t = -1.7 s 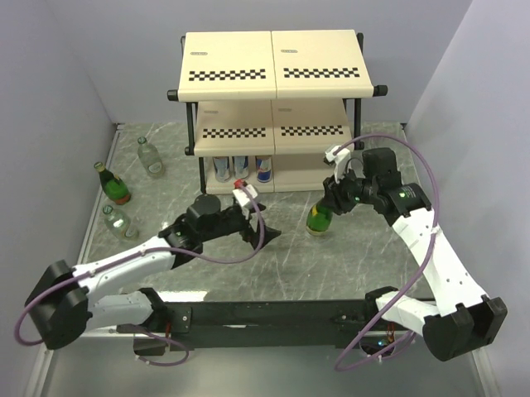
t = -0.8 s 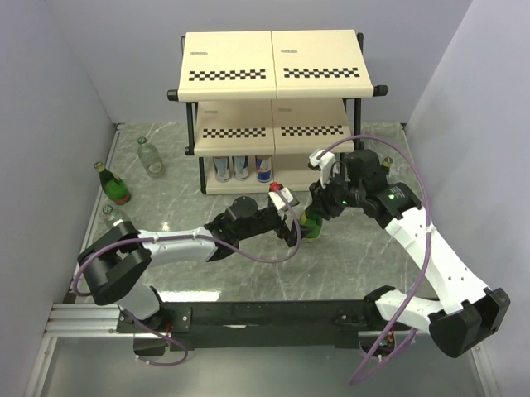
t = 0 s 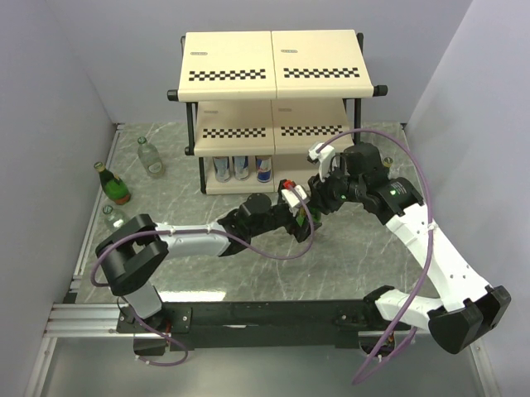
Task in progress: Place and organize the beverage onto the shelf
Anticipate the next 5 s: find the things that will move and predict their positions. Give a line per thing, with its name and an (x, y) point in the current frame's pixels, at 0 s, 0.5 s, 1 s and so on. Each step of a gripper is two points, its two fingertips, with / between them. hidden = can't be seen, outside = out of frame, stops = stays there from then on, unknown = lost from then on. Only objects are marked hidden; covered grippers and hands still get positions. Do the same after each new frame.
green bottle with yellow label: (311, 213) (310, 212) (306, 217) (295, 221) (280, 195) (263, 136) (242, 99) (219, 68) (202, 44) stops
robot's left gripper: (306, 200)/(321, 224) (310, 203)/(320, 220) (307, 207)/(318, 225) (294, 220)/(305, 237) (284, 197)/(298, 215) (261, 135)/(281, 149) (227, 77)/(252, 87) (203, 44)/(230, 49) (186, 41)/(213, 44) (190, 43)/(217, 45) (192, 45)/(218, 47)
robot's right gripper: (308, 203)/(314, 196) (309, 200)/(315, 193) (306, 199)/(318, 186) (307, 193)/(325, 173) (343, 175)/(368, 165) (338, 185)/(360, 175) (335, 187)/(357, 176) (333, 190)/(353, 179) stops

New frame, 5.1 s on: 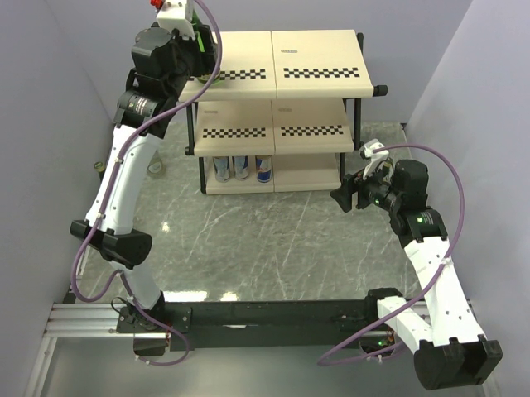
robot's left gripper: (192, 45)/(218, 47) (192, 44)/(219, 46) (194, 43)/(220, 45) (194, 43)/(220, 44) (194, 43)/(220, 44) (194, 43)/(220, 44) (194, 43)/(221, 44) (193, 36)/(222, 37) (190, 26)/(223, 27) (180, 18)/(218, 21) (161, 102)/(195, 109)
robot's right gripper: (331, 192)/(350, 181) (331, 192)/(350, 181) (331, 192)/(350, 181) (331, 192)/(350, 181) (331, 192)/(350, 181) (331, 192)/(350, 181) (331, 192)/(350, 181) (331, 192)/(350, 181) (331, 192)/(350, 181) (331, 193)/(351, 180) (340, 193)/(364, 176)

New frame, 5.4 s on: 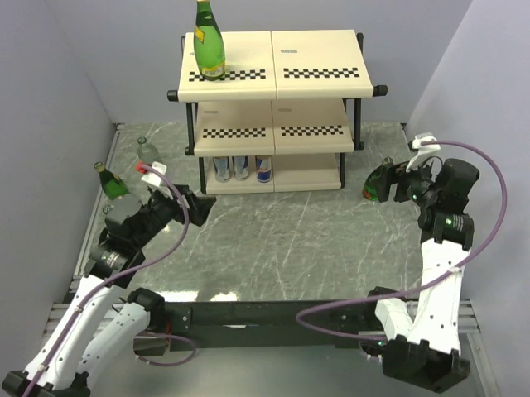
green bottle with red label: (377, 181) (377, 181) (377, 181) (378, 180) (378, 188) (363, 204) (335, 222) (320, 224) (309, 221) stops
robot's left gripper: (188, 187)/(214, 197) (178, 191)/(206, 200) (178, 191)/(206, 200) (178, 191)/(206, 200) (185, 192)/(211, 204) (223, 199)/(243, 213) (279, 220)/(294, 245) (295, 214)/(311, 240) (301, 207)/(318, 233) (302, 208)/(319, 231) (305, 211)/(317, 227)
robot's right gripper: (372, 180)/(398, 173) (380, 173)/(401, 172) (381, 168)/(399, 169) (375, 164)/(387, 164) (380, 166)/(389, 166) (368, 179)/(377, 178) (329, 207)/(336, 202) (303, 210)/(309, 202) (299, 207)/(305, 200) stops

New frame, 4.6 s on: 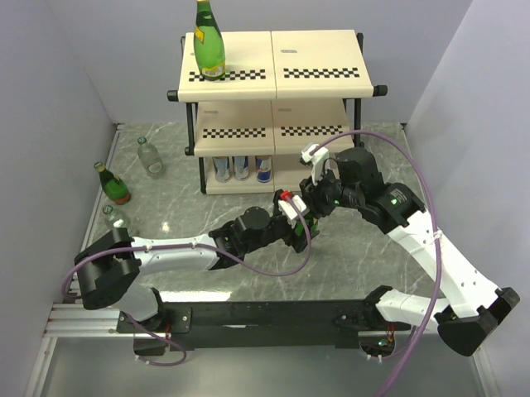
green bottle with red label: (308, 220) (308, 220) (302, 223) (291, 229) (285, 213) (282, 169) (278, 110) (268, 75) (251, 52) (249, 50) (247, 48)
robot's left gripper: (301, 208)/(319, 231) (305, 210)/(318, 228) (297, 215)/(311, 232) (289, 219)/(303, 236) (281, 211)/(295, 227) (279, 165)/(299, 179) (269, 106)/(294, 116) (259, 70)/(288, 79) (235, 47)/(264, 52) (232, 46)/(260, 51) (231, 44)/(258, 49)
robot's right gripper: (298, 205)/(304, 198) (300, 203)/(306, 196) (295, 202)/(308, 188) (297, 199)/(314, 180) (332, 175)/(355, 162) (346, 184)/(367, 178) (340, 192)/(358, 185) (338, 194)/(355, 186) stops

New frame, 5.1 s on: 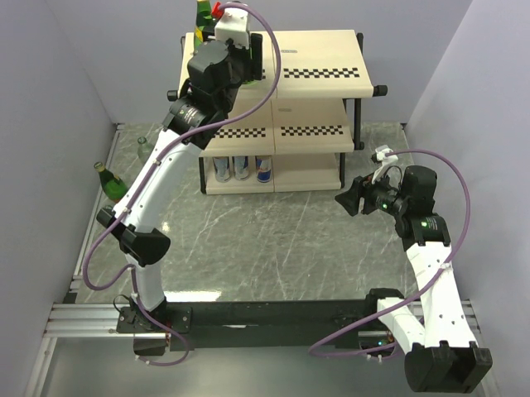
robot's left gripper: (231, 44)/(258, 48) (232, 44)/(259, 48) (233, 43)/(260, 47) (233, 43)/(260, 47) (233, 43)/(261, 47) (231, 35)/(262, 37) (229, 28)/(265, 30) (217, 22)/(258, 24) (189, 66)/(228, 74) (129, 156)/(166, 152) (100, 169)/(127, 151)
robot's right gripper: (336, 196)/(352, 189) (336, 196)/(352, 189) (336, 196)/(352, 189) (336, 196)/(352, 189) (336, 196)/(352, 189) (336, 196)/(352, 189) (337, 196)/(352, 189) (337, 196)/(352, 188) (332, 204)/(350, 190) (319, 220)/(327, 205) (321, 217)/(328, 206)

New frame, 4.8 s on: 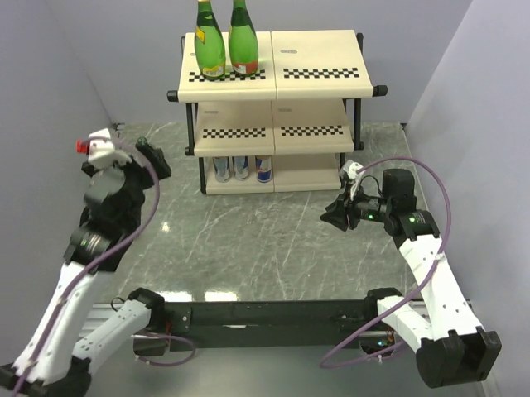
green bottle with red label: hidden (113, 185) (113, 185) (113, 185) (113, 185) (113, 185) (114, 185) (136, 186) (166, 187) (218, 212) (251, 231)
robot's left gripper: (126, 161)/(160, 150) (86, 179)/(106, 159) (88, 183)/(107, 168) (93, 175)/(110, 164) (98, 175)/(110, 168) (98, 170)/(112, 163) (99, 167)/(107, 164) (122, 170)/(131, 167) (157, 169)/(165, 168) (213, 190)/(221, 193) (263, 211)/(270, 216)
robot's right gripper: (320, 217)/(325, 209) (321, 217)/(329, 206) (321, 218)/(328, 206) (318, 220)/(325, 208) (318, 220)/(325, 208) (318, 220)/(325, 208) (318, 220)/(326, 208) (318, 220)/(326, 208) (318, 219)/(326, 207) (319, 219)/(326, 206) (309, 231)/(315, 215)

